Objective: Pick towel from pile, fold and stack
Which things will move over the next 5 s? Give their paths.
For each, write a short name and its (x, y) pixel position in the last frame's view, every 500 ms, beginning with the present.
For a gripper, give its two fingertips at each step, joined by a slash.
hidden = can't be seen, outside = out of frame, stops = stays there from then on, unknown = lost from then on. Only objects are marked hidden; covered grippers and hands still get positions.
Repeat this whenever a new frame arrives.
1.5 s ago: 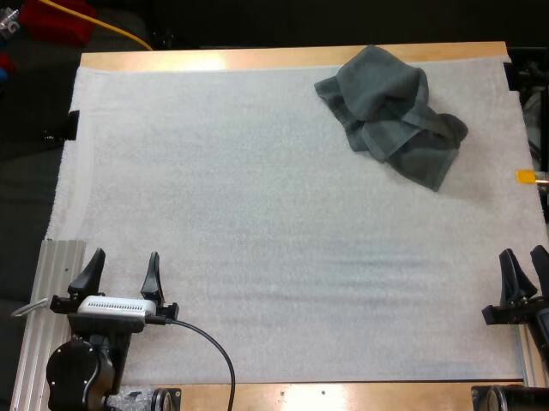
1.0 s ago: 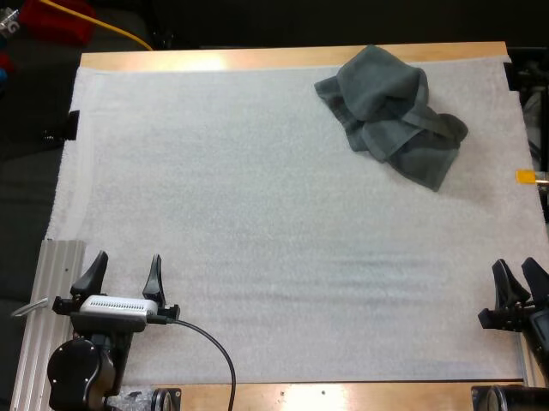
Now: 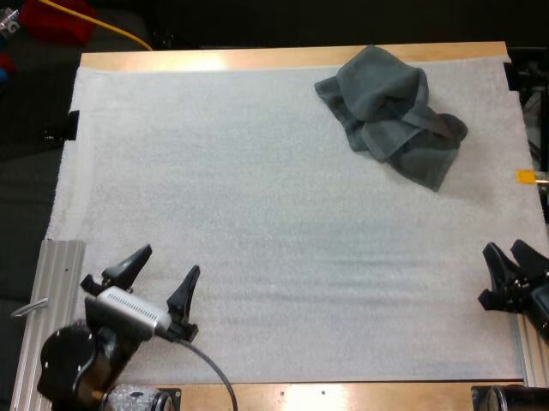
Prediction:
dark gray towel: (417, 145) (417, 145) (417, 145) (417, 145) (417, 145) (417, 145) (417, 145) (416, 132) (419, 118) (435, 97) (435, 86)
robot's left gripper: (154, 251)/(196, 270) (201, 224)/(238, 252) (243, 217)/(275, 250) stops
robot's right gripper: (490, 248)/(522, 239) (490, 196)/(523, 183) (479, 153)/(508, 144) (463, 150)/(488, 147) (449, 158)/(472, 157) (437, 161)/(458, 162) (416, 167)/(432, 166) (427, 154)/(427, 154) (452, 78)/(453, 78) (475, 12)/(475, 12) (447, 32)/(447, 32)

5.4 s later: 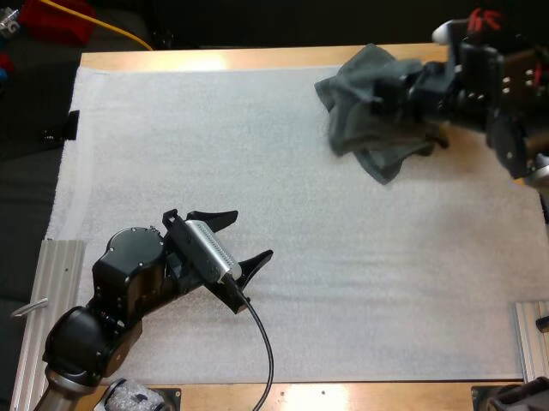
dark gray towel: (382, 109) (324, 167) (285, 242) (276, 248) (268, 231) (256, 186) stops
robot's left gripper: (243, 216)/(276, 249) (221, 202)/(260, 228) (202, 196)/(244, 219) (202, 197)/(244, 220) (200, 196)/(243, 218) (200, 196)/(243, 218) (200, 196)/(243, 219) (189, 195)/(234, 216) (153, 194)/(201, 208) stops
robot's right gripper: (378, 79)/(378, 78) (309, 138)/(309, 138) (287, 226)/(287, 226) (283, 232)/(283, 231) (265, 184)/(266, 183) (242, 157)/(257, 140) (246, 151)/(280, 118) (279, 186)/(310, 154) (291, 207)/(324, 175) (293, 234)/(329, 216) (279, 249)/(312, 240)

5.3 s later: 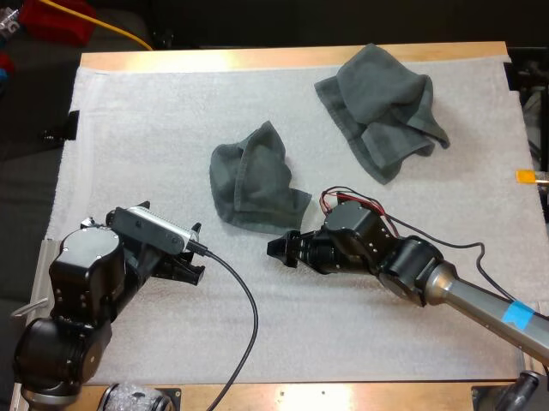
dark gray towel: (256, 182) (256, 182) (256, 182) (256, 182) (256, 182) (259, 186) (273, 196) (290, 213) (303, 230) (311, 232) (319, 234)
robot's left gripper: (154, 202)/(201, 216) (154, 205)/(201, 219) (154, 205)/(201, 219) (154, 205)/(201, 219) (154, 205)/(201, 219) (154, 208)/(201, 222) (154, 208)/(201, 222) (167, 211)/(211, 227) (195, 235)/(232, 252) (222, 248)/(251, 262) (243, 244)/(269, 247)
robot's right gripper: (271, 247)/(302, 240) (277, 223)/(308, 225) (272, 226)/(300, 236) (280, 213)/(304, 225) (285, 219)/(300, 227) (298, 224)/(299, 225) (324, 240)/(325, 240) (326, 226)/(327, 225) (362, 226)/(364, 225) (418, 239)/(419, 238) (407, 242)/(409, 241)

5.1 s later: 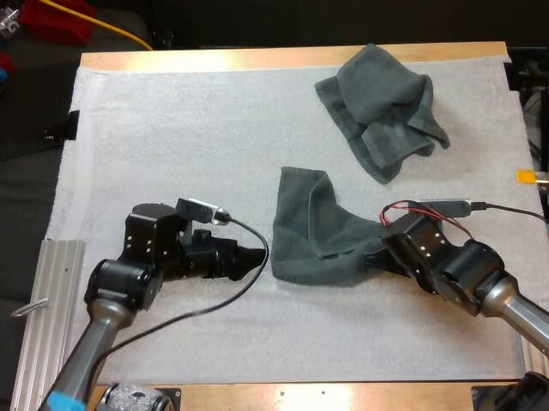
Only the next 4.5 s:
dark gray towel: (321, 235) (321, 235) (321, 235) (321, 235) (323, 237) (326, 240) (326, 240) (325, 240) (335, 243) (336, 259)
robot's left gripper: (245, 241)/(271, 243) (270, 251)/(295, 252) (279, 261)/(305, 260) (283, 251)/(308, 251) (292, 267)/(314, 262) (302, 273)/(314, 269) (306, 272)/(306, 272) (302, 262)/(302, 262) (297, 231)/(297, 231) (284, 242)/(284, 242)
robot's right gripper: (407, 241)/(408, 241) (405, 242)/(406, 242) (405, 242)/(406, 242) (404, 243)/(405, 243) (403, 244)/(404, 243) (403, 244)/(404, 243) (401, 245)/(402, 245) (389, 235)/(390, 235) (403, 212)/(404, 212) (395, 261)/(396, 260)

